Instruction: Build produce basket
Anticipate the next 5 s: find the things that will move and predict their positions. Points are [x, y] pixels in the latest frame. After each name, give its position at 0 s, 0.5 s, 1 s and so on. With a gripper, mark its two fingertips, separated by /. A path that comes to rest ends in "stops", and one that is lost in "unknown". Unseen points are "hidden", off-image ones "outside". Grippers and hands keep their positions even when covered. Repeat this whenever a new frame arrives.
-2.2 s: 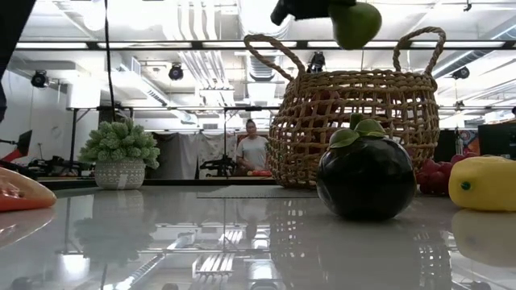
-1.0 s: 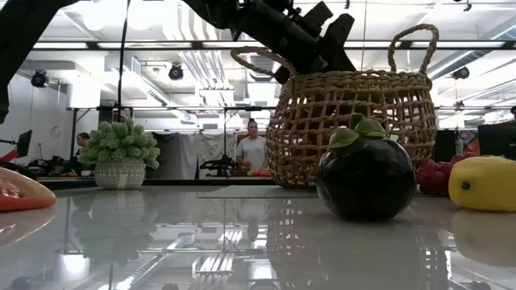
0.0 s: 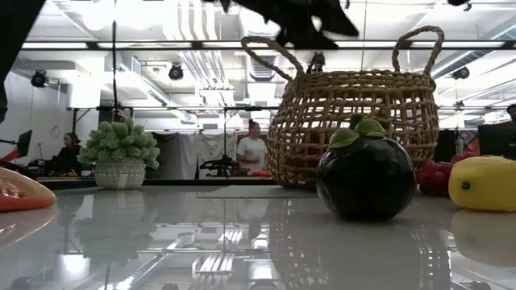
dark purple mangosteen: [366, 173] [366, 173] [366, 173] [366, 173] [366, 173] [366, 173] [366, 173] [366, 173] [366, 173] [373, 172] [375, 135]
robot's left gripper: [334, 39]/[351, 29] outside outside outside outside outside outside outside outside outside outside
robot's right gripper: outside outside outside outside outside outside [361, 77]/[336, 100] [349, 146]/[330, 154] [351, 150]/[333, 159] [347, 154]/[337, 159] [346, 145]/[341, 148]

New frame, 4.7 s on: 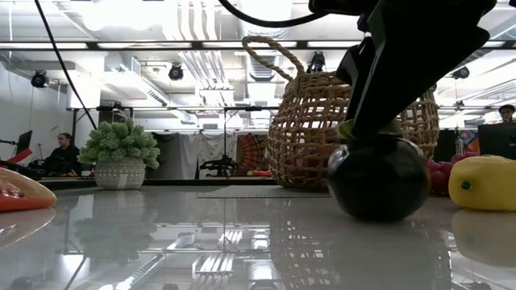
green pear: [381, 151] [381, 151] [381, 151] [381, 151] [381, 151] [381, 151] [381, 151] [379, 150] [374, 149] [369, 153] [370, 153]
dark purple mangosteen: [378, 172] [373, 111] [368, 50] hidden [328, 89] [327, 117] [326, 146] [326, 142] [323, 139] [316, 150] [317, 150]
woven wicker basket: [354, 122] [354, 122] [354, 122] [354, 122] [354, 122] [353, 122] [353, 122] [347, 115] [336, 106] [331, 111] [332, 112]
robot's left gripper: outside outside outside outside outside outside outside outside outside [250, 8]/outside [305, 60]/[317, 44]
robot's right gripper: [345, 150]/[339, 154] [344, 145]/[340, 148] [336, 67]/[333, 74] outside [315, 47]/[319, 48] [321, 106]/[325, 105] [309, 132]/[320, 127] [310, 117]/[322, 112] [308, 94]/[320, 91] [306, 38]/[314, 40] outside

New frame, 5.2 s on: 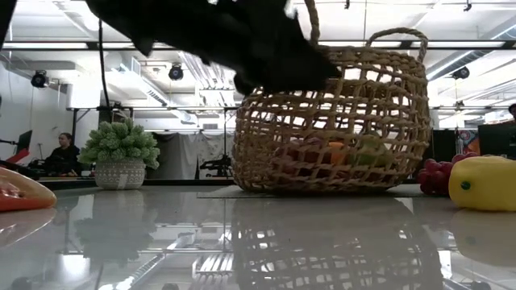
green pear: [370, 153] [352, 153] stops
woven wicker basket: [332, 113] [324, 122] stops
watermelon slice: [18, 190] [18, 190] [18, 190] [18, 190] [18, 190] [24, 187] [91, 140] [239, 32] [258, 23] [265, 20] [268, 18]
robot's left gripper: [321, 84]/[334, 75] [304, 88]/[315, 83] [267, 71]/[271, 54] outside outside outside [112, 131]/[113, 129] outside outside outside outside
robot's right gripper: outside [362, 29]/[358, 36] [384, 56]/[378, 60] [362, 30]/[351, 39] [366, 35]/[352, 44] [366, 35]/[352, 45] [366, 36]/[353, 48] outside/[328, 8] outside/[301, 7] [263, 1]/[271, 18] [264, 21]/[265, 22]

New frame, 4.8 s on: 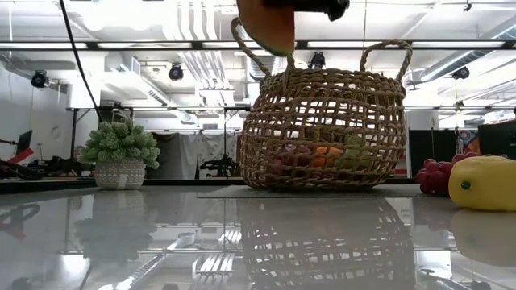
watermelon slice: [268, 18] hidden hidden hidden [339, 91] [329, 132] [322, 160] stops
robot's left gripper: outside outside outside outside outside outside outside outside [173, 49]/[186, 9] outside outside
robot's right gripper: [261, 14]/[263, 17] [278, 26]/[278, 27] outside outside [330, 84]/[331, 83] [330, 105]/[340, 101] [316, 66]/[326, 67] [313, 23]/[318, 29] outside/[326, 6] [349, 8]/[342, 15] [352, 7]/[346, 14]

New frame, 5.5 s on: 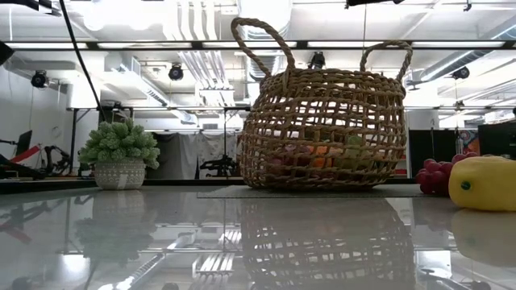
red dragon fruit with green leaves: hidden [12, 155] [169, 38] [270, 6] [312, 12] [318, 16] [321, 18] [337, 20] [346, 16] [329, 8] [324, 8]
robot's left gripper: outside outside [168, 14]/outside outside outside outside outside outside outside [289, 20]/outside [305, 18]/outside
robot's right gripper: [351, 6]/[345, 14] [354, 16]/[347, 23] outside outside outside outside/[318, 1] outside outside outside outside outside

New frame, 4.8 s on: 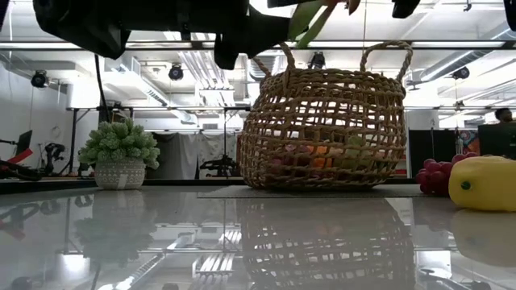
red dragon fruit with green leaves: [324, 8] [323, 8] [318, 4] [306, 7] [308, 13] [320, 24] [325, 72] [331, 121] [332, 130] stops
robot's left gripper: [303, 21]/outside [311, 15]/[313, 12] [307, 5]/[308, 5] outside [285, 15]/[285, 15] [295, 30]/[295, 30] [297, 53]/[303, 50] outside outside outside outside
robot's right gripper: outside outside outside outside/[372, 23] outside/[391, 16] outside/[392, 15] outside/[392, 16] outside/[391, 5] outside [514, 98]/[494, 103] outside/[452, 162]

